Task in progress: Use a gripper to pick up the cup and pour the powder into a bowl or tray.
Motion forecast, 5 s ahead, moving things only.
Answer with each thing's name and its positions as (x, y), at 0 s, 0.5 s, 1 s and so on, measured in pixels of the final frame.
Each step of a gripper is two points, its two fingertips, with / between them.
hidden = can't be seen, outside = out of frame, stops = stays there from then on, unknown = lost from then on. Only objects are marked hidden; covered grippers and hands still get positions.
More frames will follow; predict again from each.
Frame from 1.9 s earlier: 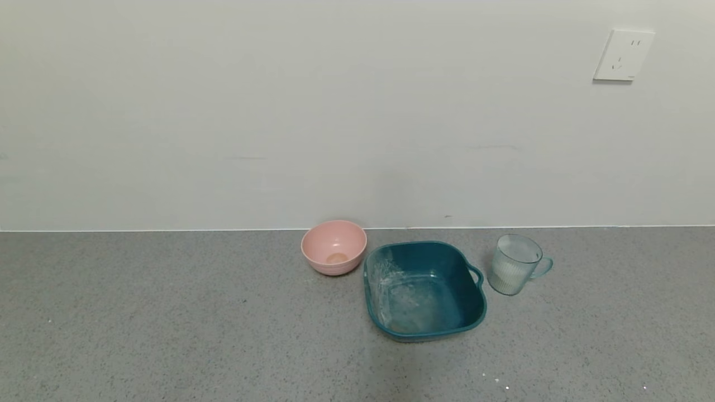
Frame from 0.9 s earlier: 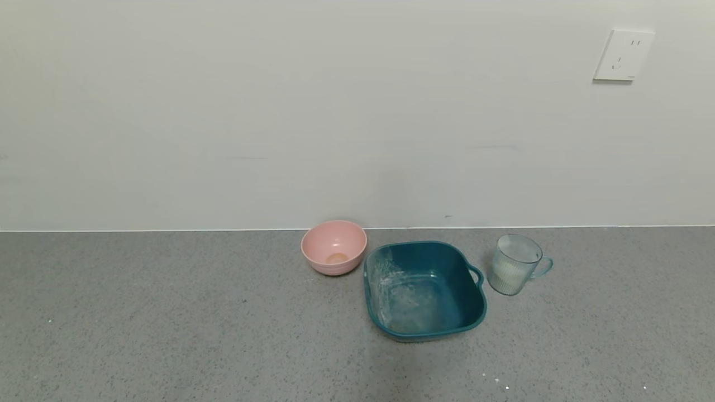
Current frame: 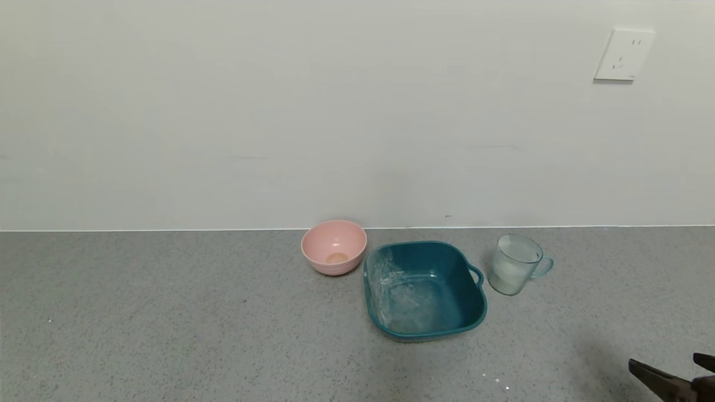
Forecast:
clear glass cup with handle: (517, 265) (517, 265) (517, 265) (517, 265) (517, 265) (517, 265) (517, 264) (517, 260) (518, 259) (520, 253) (533, 233)
robot's right gripper: (634, 364)/(699, 358) (582, 351)/(637, 342) (543, 329)/(591, 319) (518, 307)/(563, 299) (505, 286)/(547, 280) (501, 276)/(541, 271) (494, 271)/(533, 266) (491, 270)/(529, 265) (495, 268)/(525, 264) (500, 260)/(529, 257) (511, 243)/(543, 237)

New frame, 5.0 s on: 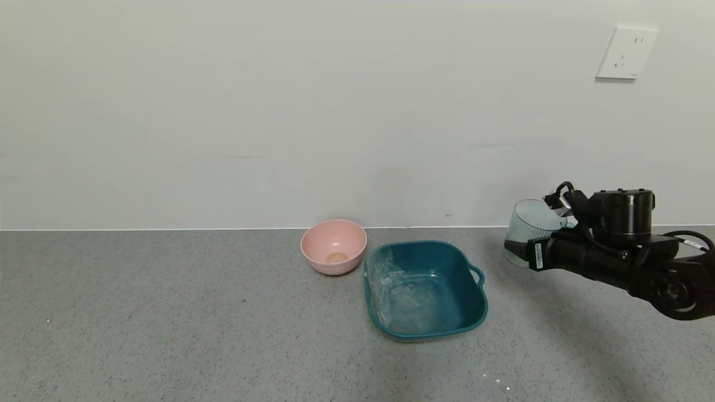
clear glass cup with handle: (533, 233) (535, 230) (525, 239) (516, 245) (497, 243) (472, 249) (466, 253) (462, 258) (461, 261) stops
robot's right gripper: (511, 243)/(543, 237) (513, 246)/(547, 233) (506, 272)/(537, 247) (511, 280)/(534, 245) (513, 270)/(530, 232) (493, 270)/(502, 230) (499, 267)/(498, 226) (500, 267)/(491, 227) (501, 265)/(485, 226) (501, 263)/(480, 227) (502, 263)/(479, 228)

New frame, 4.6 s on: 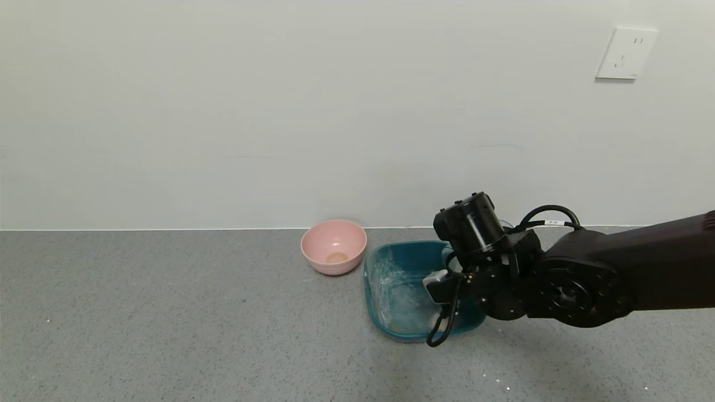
clear glass cup with handle: (461, 264) (462, 264) (462, 265) (463, 266) (464, 262) (462, 257) (466, 252) (482, 239) (507, 220) (533, 209) (536, 222)
robot's right gripper: (501, 264)/(480, 227) (502, 264)/(479, 228) (503, 263)/(479, 228) (504, 265)/(479, 230) (505, 263)/(480, 229) (502, 262)/(487, 222) (497, 266)/(498, 224) (495, 268)/(517, 232) (506, 243)/(547, 222) (513, 222)/(558, 214) (517, 233)/(558, 229)

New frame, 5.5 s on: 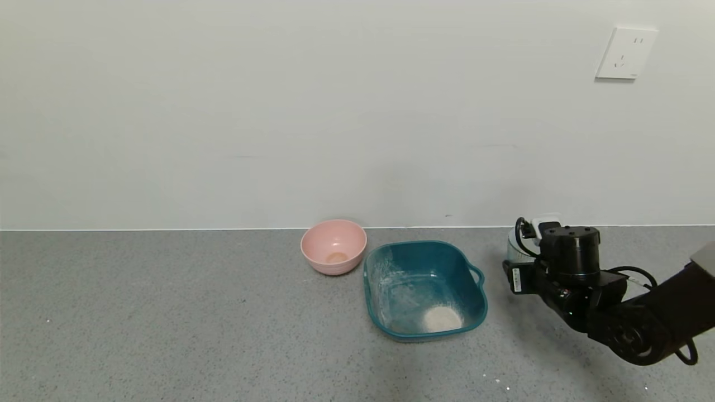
clear glass cup with handle: (528, 256) (523, 270) (519, 273) stops
robot's right gripper: (510, 263)/(548, 260) (507, 278)/(543, 275) (500, 279)/(539, 276) (498, 281)/(542, 277) (492, 286)/(540, 280) (500, 305)/(550, 297) (518, 323)/(573, 314) (553, 332)/(616, 323) (595, 347)/(666, 339) (642, 371)/outside outside

